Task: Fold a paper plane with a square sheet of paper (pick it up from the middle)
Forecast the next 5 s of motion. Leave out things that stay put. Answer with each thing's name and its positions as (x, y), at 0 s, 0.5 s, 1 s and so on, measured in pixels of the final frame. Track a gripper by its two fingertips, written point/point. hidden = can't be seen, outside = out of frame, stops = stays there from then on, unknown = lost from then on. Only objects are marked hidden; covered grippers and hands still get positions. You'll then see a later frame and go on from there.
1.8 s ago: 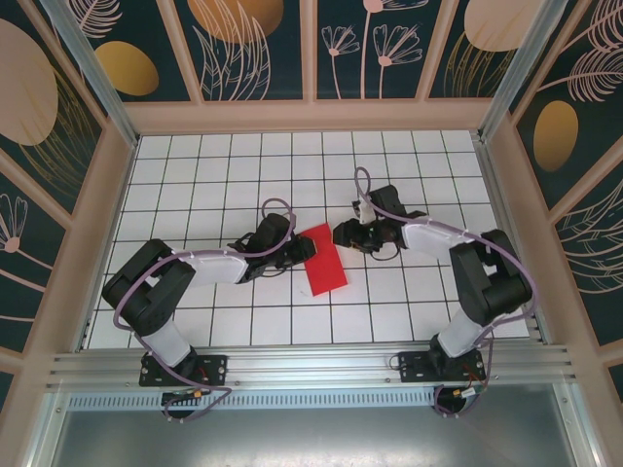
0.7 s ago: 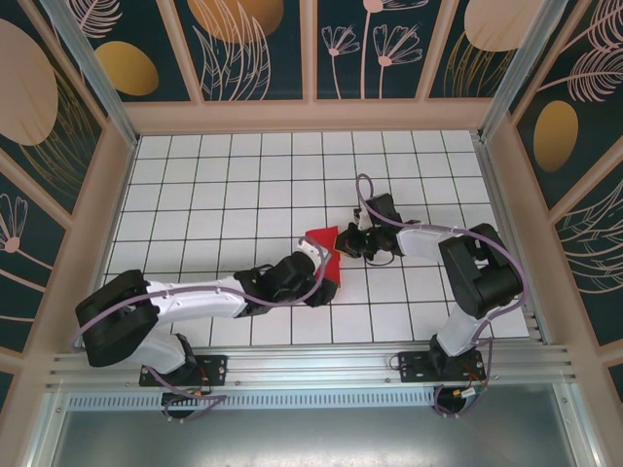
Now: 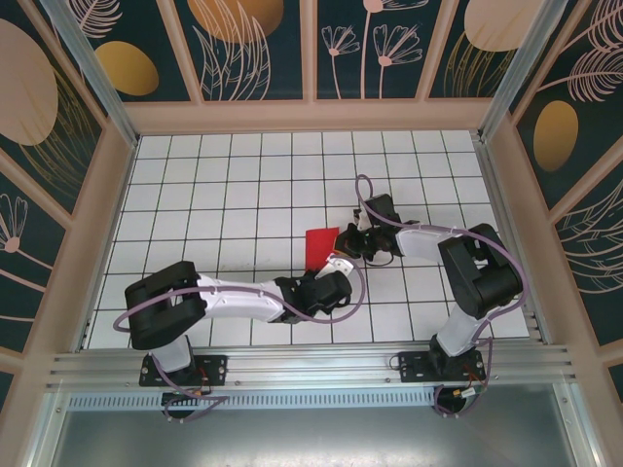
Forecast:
robot's left gripper: (325, 276)/(334, 284) (329, 280)/(329, 280) (331, 279)/(331, 279) (334, 279)/(334, 279) (334, 277)/(334, 277) (328, 280)/(328, 280) (324, 276)/(324, 276) (320, 275)/(320, 275) stops
robot's right gripper: (334, 248)/(335, 248) (335, 250)/(337, 251) (337, 239)/(347, 243) (330, 238)/(331, 238) (333, 250)/(335, 250) stops

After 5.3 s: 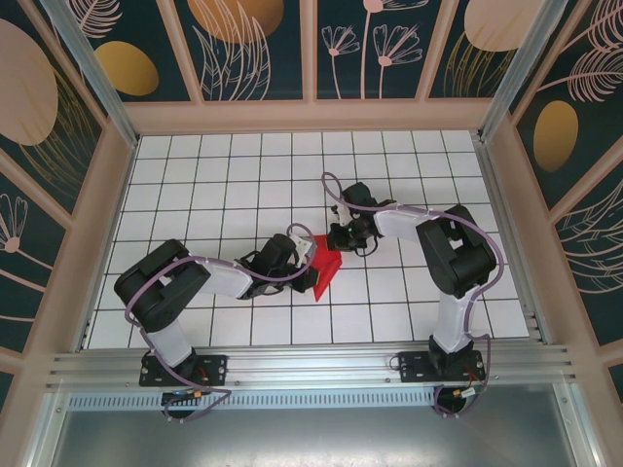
robot's right gripper: (330, 248)/(331, 248) (332, 246)/(336, 246) (335, 262)/(335, 263) (328, 240)/(328, 240) (331, 244)/(331, 244) (330, 243)/(332, 243) (332, 258)/(333, 258) (329, 265)/(330, 265) (330, 269)/(331, 270) (333, 261)/(334, 262) (338, 259)/(339, 259)

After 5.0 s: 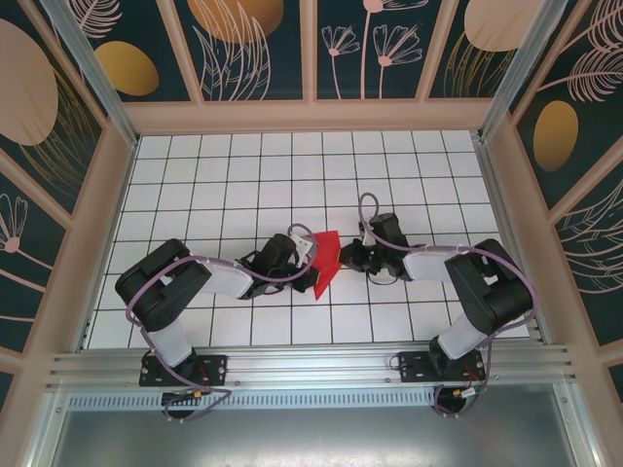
robot's right gripper: (339, 259)/(339, 259) (341, 260)/(341, 261) (327, 271)/(328, 272) (326, 280)/(327, 280) (322, 283)/(322, 283) (320, 286)/(321, 287) (316, 290)/(317, 290) (318, 295)/(319, 295) (315, 295)/(316, 295) (320, 290)/(321, 291) (340, 267)/(341, 268)

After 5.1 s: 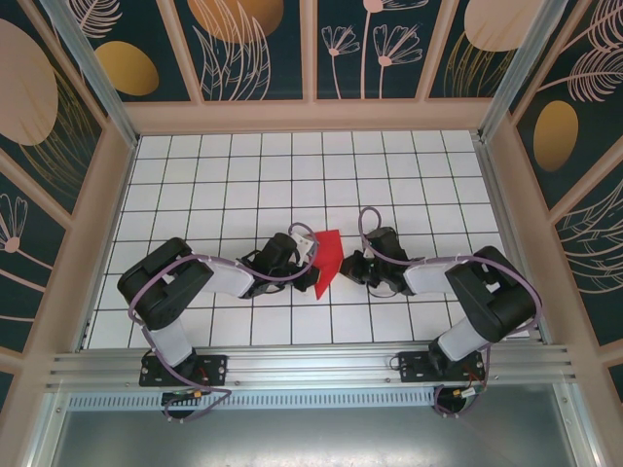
robot's left gripper: (319, 274)/(319, 274) (319, 274)/(319, 274) (319, 273)/(319, 273) (315, 272)/(320, 274) (319, 257)/(321, 257) (317, 271)/(317, 271) stops
robot's right gripper: (340, 269)/(341, 269) (337, 258)/(338, 258) (338, 263)/(340, 264) (335, 259)/(336, 260) (335, 259)/(336, 260) (335, 259)/(336, 260) (331, 259)/(333, 260) (333, 266)/(335, 267) (326, 279)/(327, 280) (317, 286)/(318, 286) (326, 278)/(328, 278)

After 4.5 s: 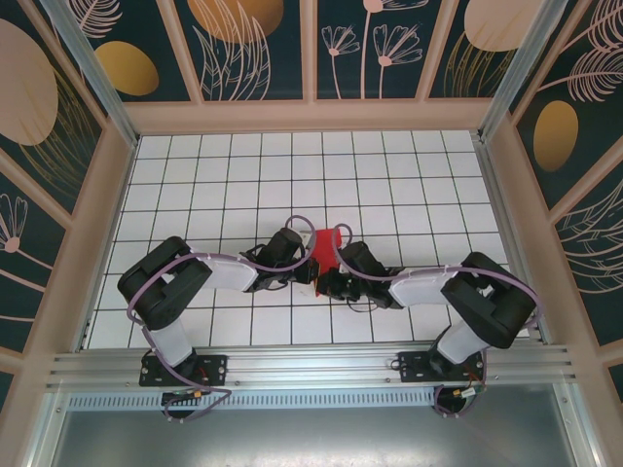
robot's left gripper: (317, 269)/(317, 269) (317, 269)/(317, 269) (317, 269)/(317, 269) (317, 270)/(317, 270) (317, 270)/(317, 270) (317, 270)/(317, 270) (316, 271)/(316, 271) (305, 263)/(318, 266) (303, 265)/(317, 269) (313, 274)/(327, 280) (318, 274)/(331, 281)
robot's right gripper: (317, 286)/(318, 287) (327, 277)/(329, 277) (341, 261)/(342, 262) (343, 249)/(350, 253) (339, 252)/(346, 257) (335, 251)/(341, 255) (327, 251)/(332, 254) (334, 255)/(334, 255) (337, 259)/(338, 259) stops

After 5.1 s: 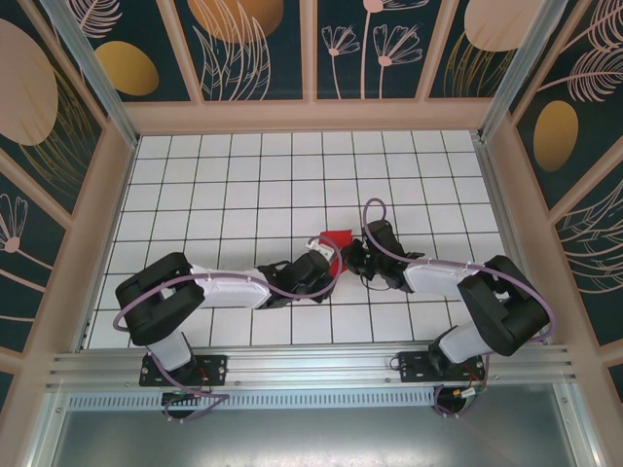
robot's left gripper: (317, 274)/(330, 281) (320, 276)/(325, 278) (321, 276)/(321, 276) (314, 277)/(314, 277) (320, 277)/(320, 277) (317, 277)/(320, 278) (312, 279)/(318, 280) (312, 280)/(314, 280) (311, 279)/(311, 279) (311, 274)/(311, 274) (308, 279)/(308, 279)
robot's right gripper: (340, 257)/(340, 257) (340, 256)/(340, 257) (337, 252)/(342, 256) (336, 247)/(346, 251) (320, 252)/(333, 257) (327, 255)/(335, 258) (327, 255)/(334, 257) (327, 255)/(333, 258) (325, 254)/(335, 257) (321, 246)/(326, 247) (314, 253)/(316, 253)

